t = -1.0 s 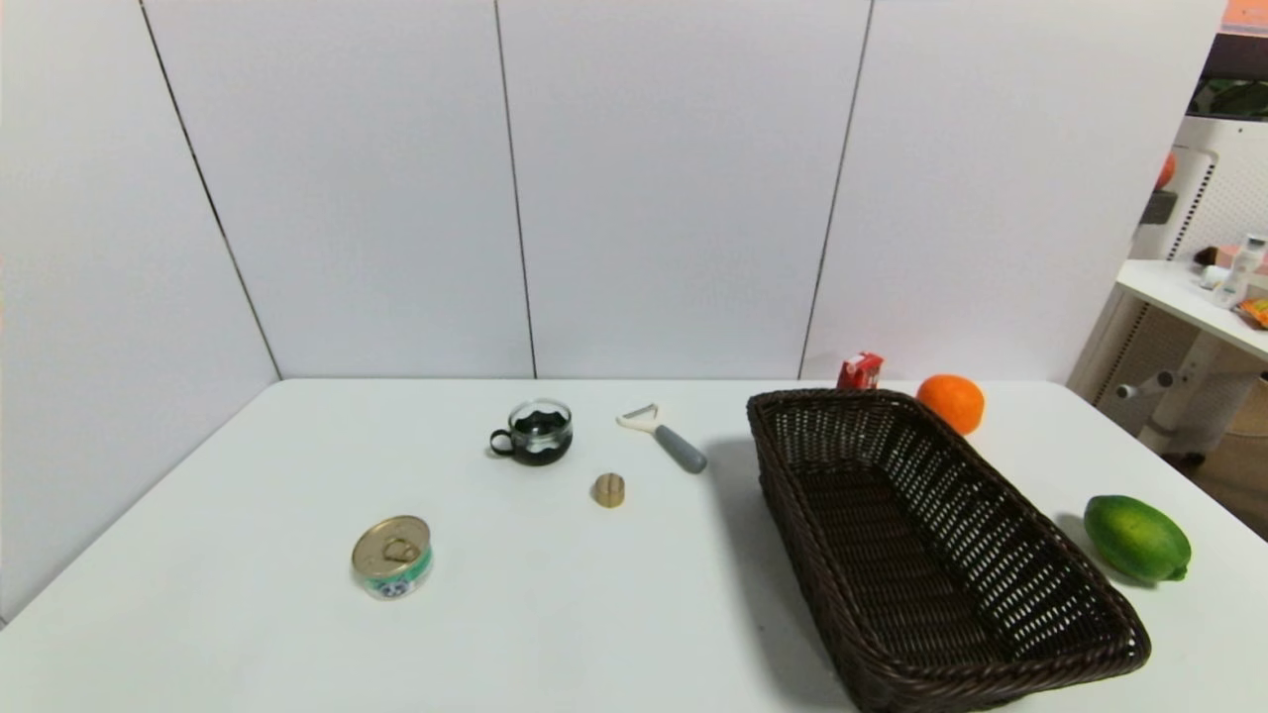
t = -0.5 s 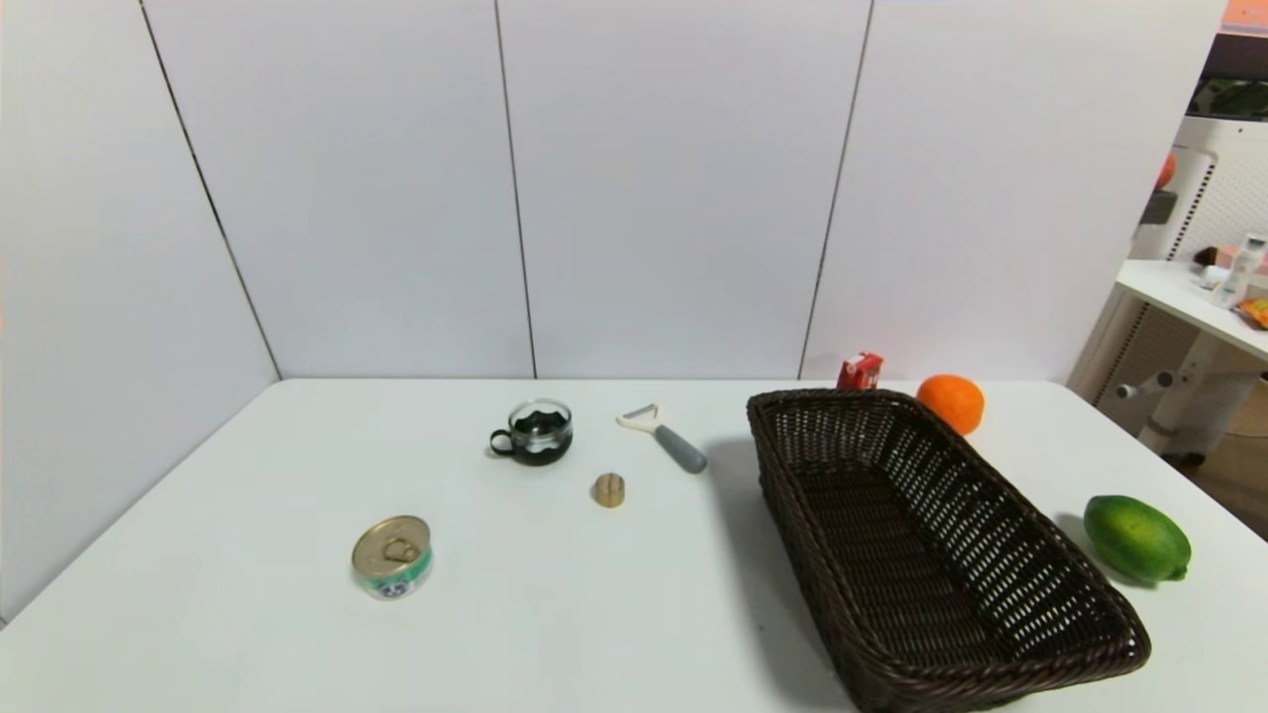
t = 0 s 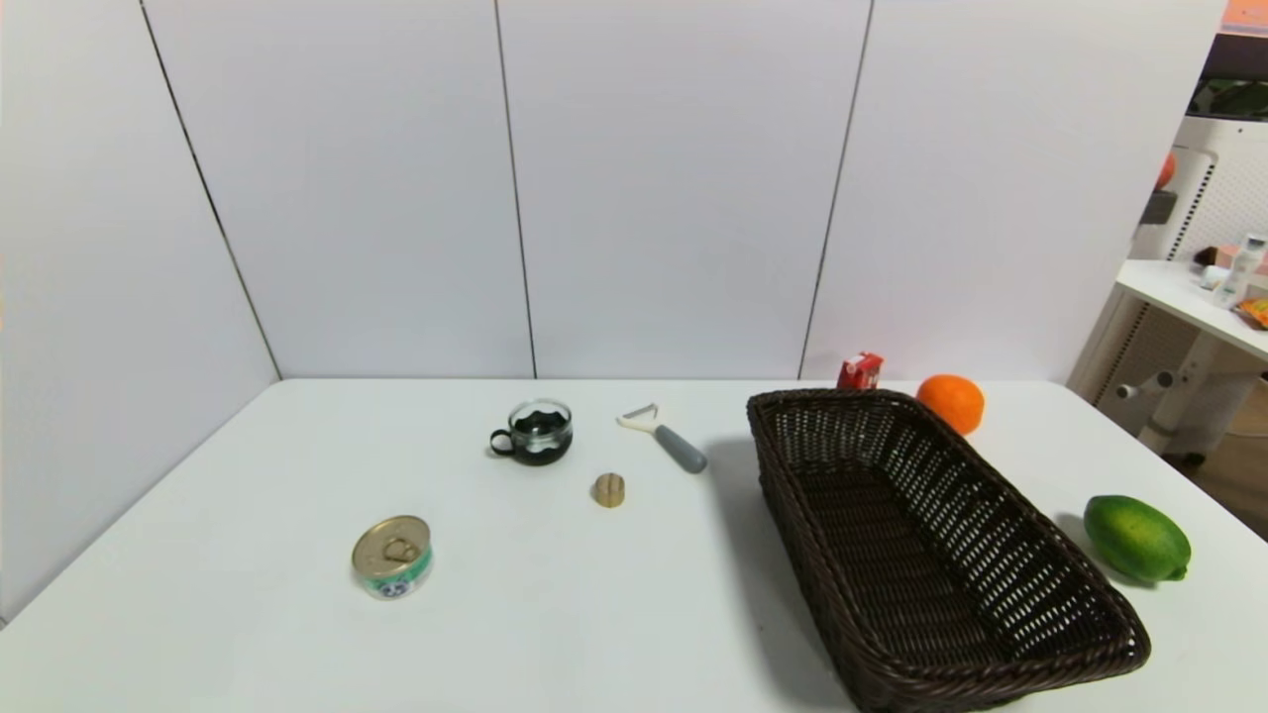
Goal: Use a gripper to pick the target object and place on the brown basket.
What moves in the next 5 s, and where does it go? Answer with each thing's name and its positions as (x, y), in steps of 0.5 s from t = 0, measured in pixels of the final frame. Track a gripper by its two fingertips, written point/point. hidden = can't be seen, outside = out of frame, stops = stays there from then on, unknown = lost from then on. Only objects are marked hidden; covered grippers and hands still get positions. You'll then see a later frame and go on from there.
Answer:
robot's left gripper: outside (222, 361)/(328, 408) (527, 343)/(602, 388) (570, 416)/(635, 459) (571, 448)/(632, 490) (571, 451)/(631, 491) (572, 451)/(632, 492) (565, 447)/(623, 492) (580, 451)/(638, 497) (597, 463)/(626, 487) (603, 456)/(619, 469)

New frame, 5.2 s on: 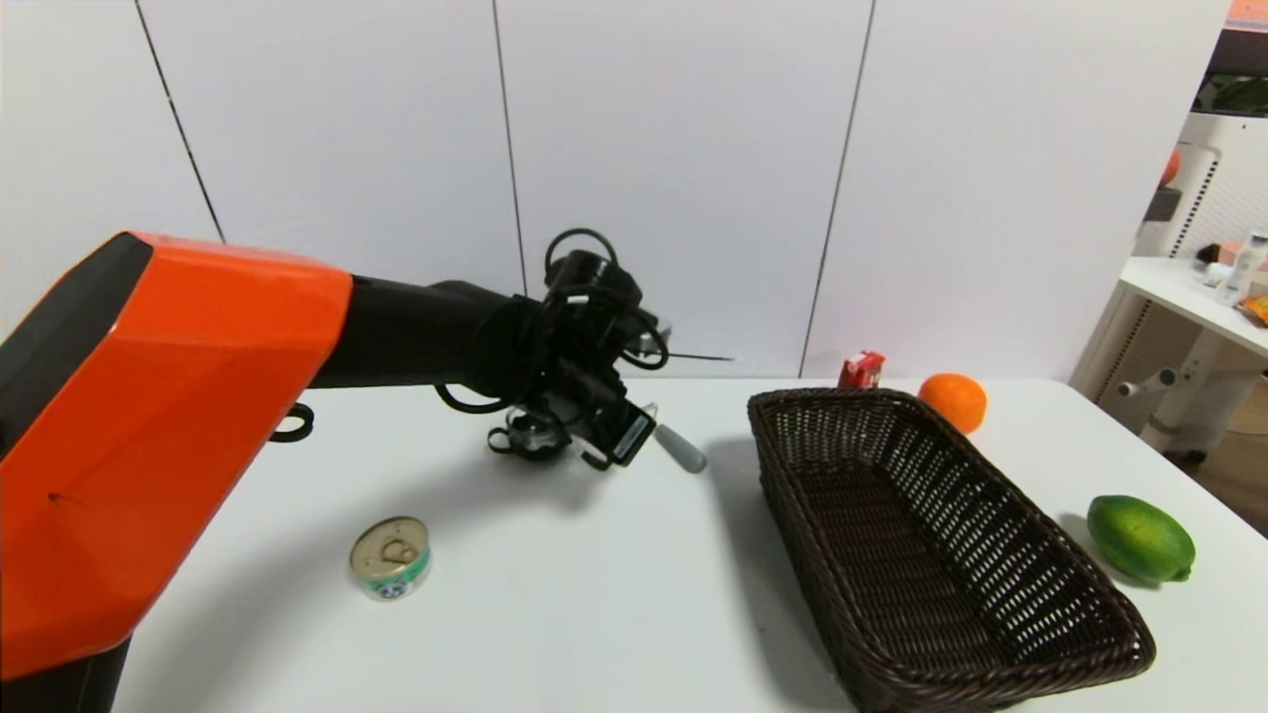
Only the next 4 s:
robot's left gripper: (622, 420)/(639, 434) (767, 361)/(789, 376) (861, 388)/(908, 422) (832, 398)/(911, 462) (472, 430)/(542, 500) (105, 561)/(226, 621) outside outside outside

